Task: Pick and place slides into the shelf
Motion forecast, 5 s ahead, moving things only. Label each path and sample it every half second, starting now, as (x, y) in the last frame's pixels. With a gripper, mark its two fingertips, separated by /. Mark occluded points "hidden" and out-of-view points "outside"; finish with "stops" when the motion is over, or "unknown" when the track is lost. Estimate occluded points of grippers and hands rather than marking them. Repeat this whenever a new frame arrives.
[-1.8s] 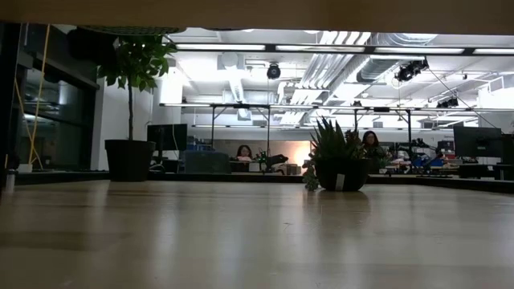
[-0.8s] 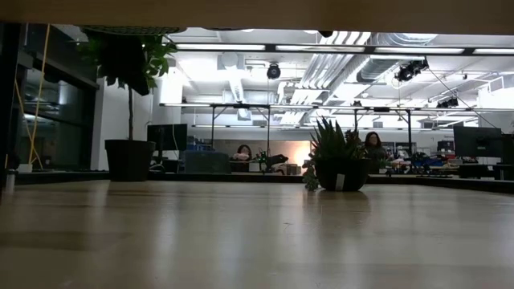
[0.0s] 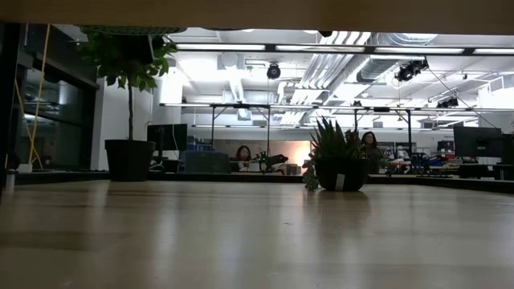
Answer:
left gripper: (148, 63)/(154, 40) (160, 70)/(166, 43) (160, 80)/(169, 51) (157, 73)/(174, 49) (157, 70)/(175, 48) (169, 63)/(182, 49) (186, 54)/(190, 51) outside outside outside outside

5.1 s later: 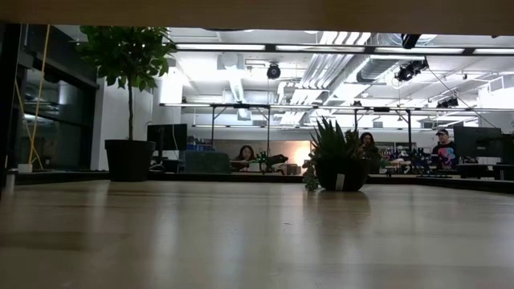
right gripper: outside outside outside outside (397, 21)/(399, 18) (394, 31)/(396, 29) (395, 71)/(397, 68) (400, 119)/(402, 116) (400, 114)/(403, 112) (400, 104)/(403, 101) (399, 78)/(401, 75)

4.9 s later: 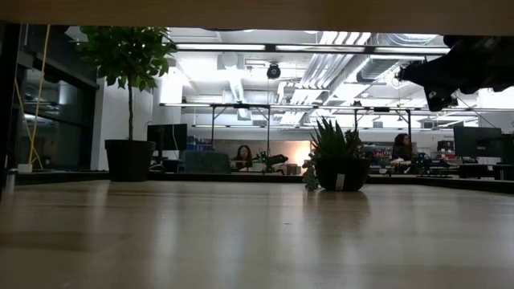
left gripper: outside outside outside outside outside outside outside (95, 48)/(120, 38) (105, 57)/(129, 48) (110, 59)/(131, 50) (118, 59)/(132, 53)

